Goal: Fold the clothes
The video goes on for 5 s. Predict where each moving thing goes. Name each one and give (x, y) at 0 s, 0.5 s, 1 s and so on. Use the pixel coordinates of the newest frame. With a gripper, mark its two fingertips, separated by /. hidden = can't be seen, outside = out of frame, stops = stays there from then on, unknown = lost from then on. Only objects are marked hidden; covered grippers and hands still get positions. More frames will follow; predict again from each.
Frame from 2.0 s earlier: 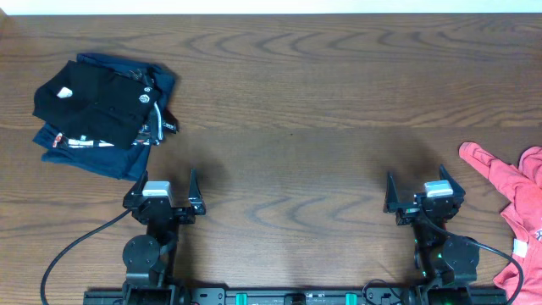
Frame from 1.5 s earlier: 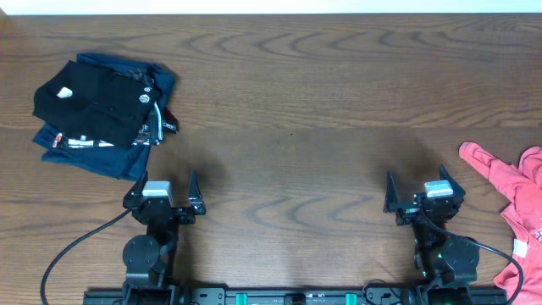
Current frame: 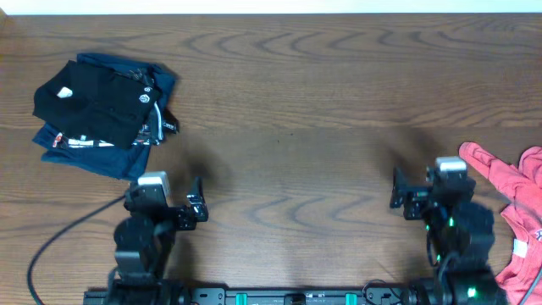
red printed T-shirt: (523, 208) (523, 208) (523, 208) (523, 208) (484, 148) (476, 152) (476, 152) (452, 151) (422, 149) (391, 148) (385, 147)
robot's left gripper: (157, 180)/(199, 178) (156, 184)/(200, 179) (158, 186)/(201, 181) (158, 186)/(201, 181) (158, 186)/(201, 181) (159, 186)/(201, 181) (159, 186)/(201, 181) (159, 186)/(201, 181) (159, 185)/(201, 180) (160, 184)/(202, 177) (204, 201)/(239, 190)
robot's right gripper: (396, 167)/(443, 165) (394, 136)/(432, 136) (450, 157)/(478, 164) (467, 153)/(467, 153) (465, 9)/(479, 15) (430, 124)/(469, 139) (419, 170)/(450, 180) (436, 181)/(436, 181) (340, 151)/(340, 151) (295, 142)/(312, 139) (406, 130)/(438, 142)

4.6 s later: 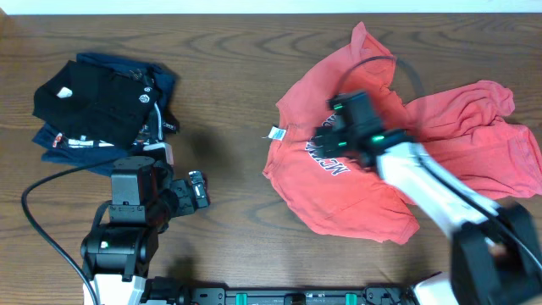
red printed T-shirt: (385, 147) (385, 147) (385, 147) (381, 146) (372, 142) (372, 142) (371, 142) (364, 145) (353, 149) (346, 150) (340, 146)
robot's left gripper: (164, 185)/(205, 177) (216, 207)/(250, 197) (279, 214)/(309, 209) (282, 180)/(283, 180) (239, 178)/(265, 161) (274, 200)/(296, 193) (281, 191)/(283, 190) (250, 194)/(251, 194) (226, 197)/(227, 197) (215, 219)/(216, 218) (224, 190)/(225, 190)
robot's right gripper: (314, 139)/(341, 137) (414, 135)/(446, 148) (417, 142)/(449, 156) (416, 146)/(449, 159) (416, 146)/(449, 160) (416, 148)/(449, 161) (416, 157)/(448, 170) (424, 177)/(456, 195) (437, 207)/(466, 231) (439, 189)/(443, 192) (444, 138)/(454, 145)

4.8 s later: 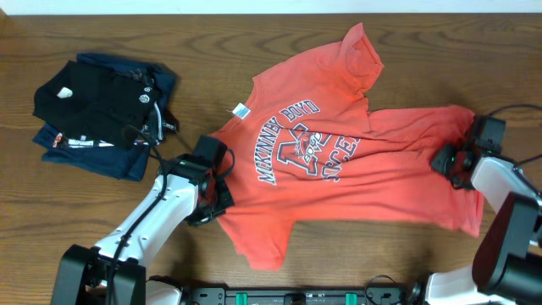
red printed T-shirt: (338, 151) (342, 138) stops
robot's left gripper: (217, 210)/(218, 210) (228, 174)/(229, 174) (226, 181)/(227, 180) (226, 182)/(227, 182) stops
robot's right gripper: (442, 160)/(447, 164) (436, 148)/(454, 160) (467, 176)/(485, 190) (472, 200)/(472, 200) (492, 179)/(497, 184) (478, 203)/(491, 213) (472, 205)/(482, 217) (455, 218)/(465, 228) (456, 208)/(466, 218) (469, 203)/(479, 216) (471, 204)/(481, 216)

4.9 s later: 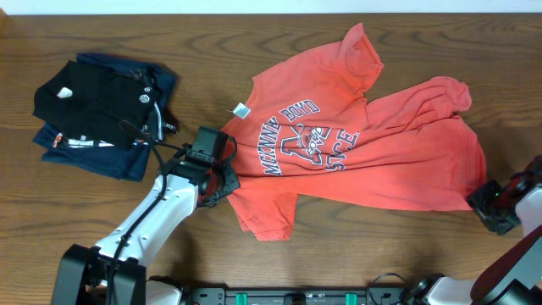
red printed T-shirt: (346, 138) (346, 138) (346, 138) (344, 137) (329, 136) (338, 157) (346, 139) (348, 67) (352, 52) (350, 102) (343, 144)
robot's left gripper: (225, 186)/(226, 185) (225, 186)/(226, 185) (225, 186)/(226, 185) (221, 179)/(222, 179) (194, 140)/(195, 140) (146, 108)/(147, 108) (184, 72)/(185, 72) outside (189, 20)/(190, 19) (224, 176)/(225, 176) (217, 227)/(218, 227)
robot's right gripper: (473, 202)/(483, 215) (477, 201)/(484, 211) (478, 207)/(478, 207) (477, 197)/(477, 197) (534, 151)/(534, 151) outside outside outside outside (527, 175)/(527, 175) (506, 216)/(506, 216)

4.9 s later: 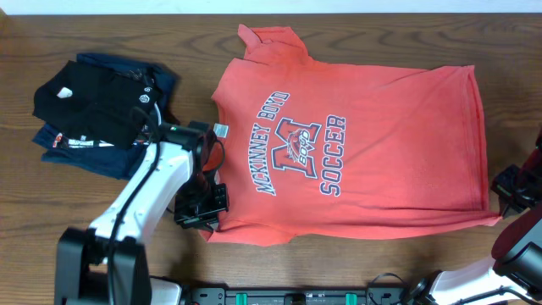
red printed T-shirt: (343, 146) (343, 136) (343, 129) (343, 127) stops
robot's left gripper: (217, 231)/(218, 231) (227, 179)/(228, 179) (236, 146)/(237, 146) (235, 135)/(236, 134) (230, 131)/(231, 131) (224, 136)/(232, 133) (241, 157)/(263, 154) (275, 173)/(295, 180) (282, 179)/(283, 179) (280, 139)/(281, 139) (257, 127)/(275, 131)
robot's right gripper: (505, 216)/(505, 216) (501, 183)/(501, 183) (505, 164)/(505, 164) (495, 159)/(495, 159) (493, 158)/(493, 158) (482, 153)/(487, 159) (468, 176)/(469, 178) stops

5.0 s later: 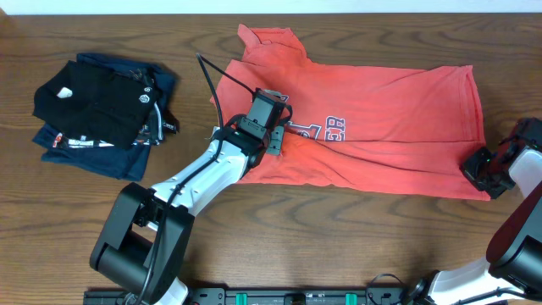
red printed T-shirt: (340, 124) (340, 124) (340, 125) (335, 139) (325, 163) (318, 170) stops
robot's left gripper: (257, 127)/(275, 131) (228, 130)/(250, 132) (203, 159)/(224, 156) (201, 186)/(203, 186) (192, 223)/(193, 223) (169, 203)/(208, 192) (187, 113)/(227, 108) (214, 70)/(249, 71) (246, 77)/(255, 77) (250, 73)/(252, 73) (248, 81)/(249, 81)
robot's right gripper: (468, 175)/(470, 177) (469, 177)/(469, 177) (470, 179)/(470, 179) (474, 192)/(474, 192) (485, 225)/(485, 225) (505, 167)/(511, 175) (464, 145)/(476, 154) (460, 152)/(472, 160) (463, 154)/(472, 160) (449, 142)/(460, 148) (442, 108)/(453, 114)

